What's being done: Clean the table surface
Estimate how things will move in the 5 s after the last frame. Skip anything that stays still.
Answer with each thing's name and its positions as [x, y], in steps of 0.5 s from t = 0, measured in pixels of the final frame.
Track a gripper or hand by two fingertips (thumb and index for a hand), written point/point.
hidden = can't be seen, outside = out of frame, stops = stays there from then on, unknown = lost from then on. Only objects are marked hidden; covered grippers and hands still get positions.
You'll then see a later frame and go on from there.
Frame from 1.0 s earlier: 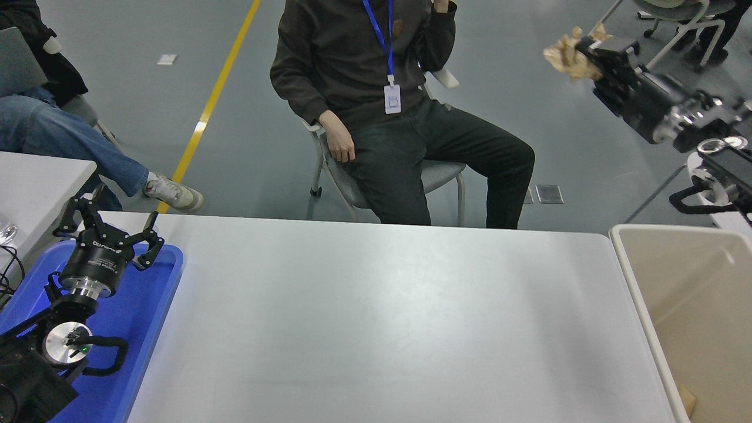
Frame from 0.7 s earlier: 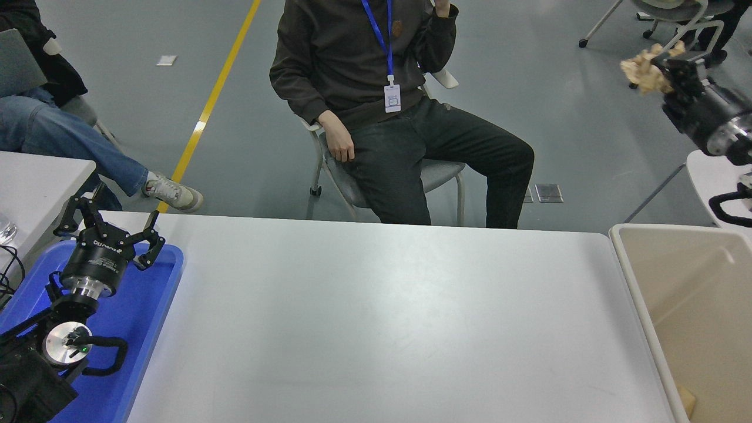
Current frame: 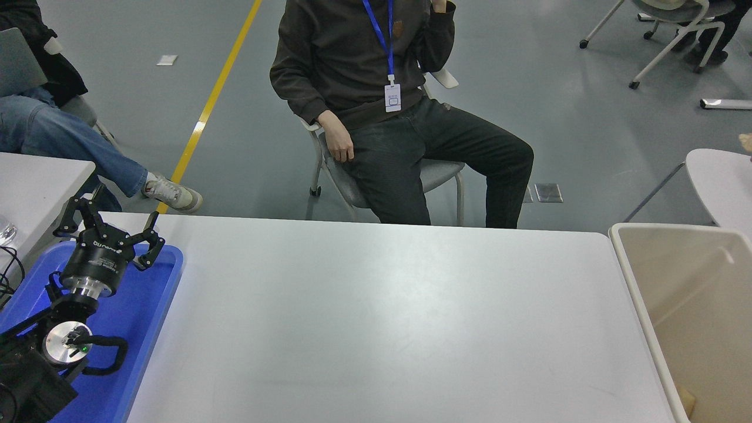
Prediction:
crumpled brown paper: [750, 142] hidden [719, 335] [717, 337] [726, 328] hidden hidden hidden hidden hidden hidden
left hand: [353, 147]/[351, 160] [353, 147]/[351, 160] [353, 147]/[351, 160] [353, 147]/[351, 160] [353, 147]/[351, 160] [353, 148]/[352, 161] [354, 148]/[353, 161] [354, 148]/[353, 161] [354, 147]/[353, 159] [362, 147]/[361, 160] [375, 147]/[375, 162]
right hand: outside outside outside outside outside outside outside outside [494, 124]/[505, 130] [475, 146]/[490, 156] [471, 146]/[485, 157]
robot's right gripper: outside outside [732, 316]/[732, 316] [715, 320]/[727, 342] [726, 292]/[750, 336] outside [748, 49]/[711, 103] outside/[710, 29] [701, 87]/[647, 122] [646, 156]/[604, 187] [629, 174]/[591, 206]

